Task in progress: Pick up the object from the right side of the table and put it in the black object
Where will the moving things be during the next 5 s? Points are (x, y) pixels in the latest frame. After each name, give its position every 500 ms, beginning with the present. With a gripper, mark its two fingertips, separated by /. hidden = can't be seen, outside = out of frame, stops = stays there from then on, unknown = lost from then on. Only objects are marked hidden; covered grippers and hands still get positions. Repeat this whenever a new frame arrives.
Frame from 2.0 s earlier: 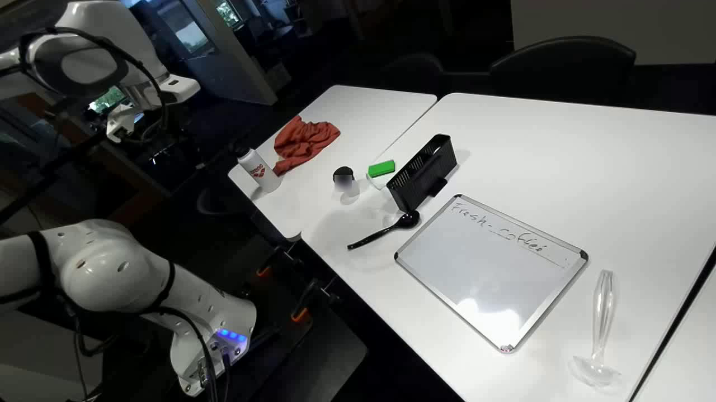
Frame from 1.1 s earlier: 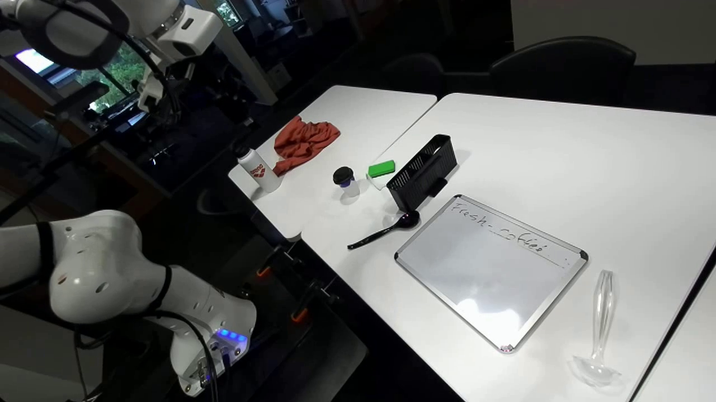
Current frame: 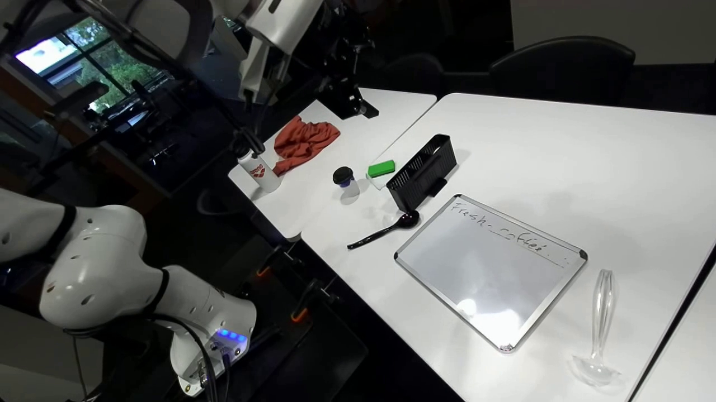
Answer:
gripper: (377, 112)/(383, 65) (472, 160)/(494, 108) (518, 210)/(557, 163) (518, 211)/(565, 171) (550, 235)/(615, 214) (569, 278)/(643, 287) (573, 282)/(646, 294) (567, 297)/(634, 313) (571, 303)/(637, 324) (574, 306)/(638, 325) (576, 309)/(639, 327)

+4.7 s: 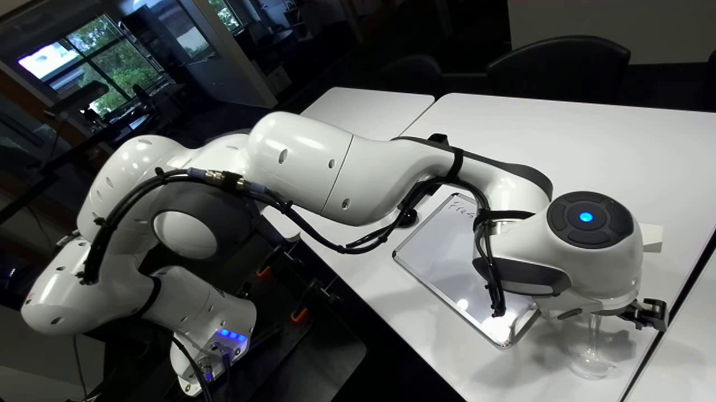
clear plastic ladle: (599, 332) (599, 332) (608, 321) (619, 308) (633, 286) (632, 217) (582, 183) (553, 150) (536, 116) (502, 103) (462, 97)
gripper: (576, 307)/(640, 326) (574, 311)/(636, 329) (590, 317)/(625, 327) (608, 321)/(620, 325) (634, 274)/(648, 275) (623, 209)/(635, 204) (570, 179)/(576, 171) (556, 181)/(562, 173) (539, 139)/(542, 130) (483, 92)/(483, 85) (423, 93)/(422, 88)

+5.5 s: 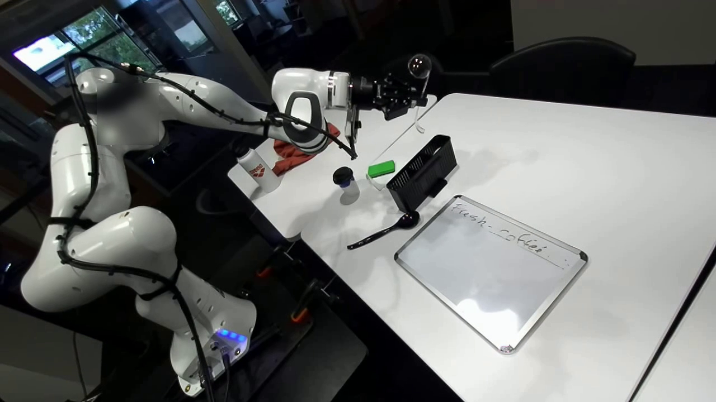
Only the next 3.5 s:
clear plastic ladle: (420, 90) (418, 112) (419, 126) (422, 136) (425, 145) (429, 149) stops
gripper: (426, 99)/(425, 94) (422, 120)/(422, 115) (426, 132)/(425, 128) (427, 141)/(427, 136) (431, 149)/(430, 145) (429, 149)/(427, 136) (415, 130)/(411, 110) (394, 104)/(390, 82)

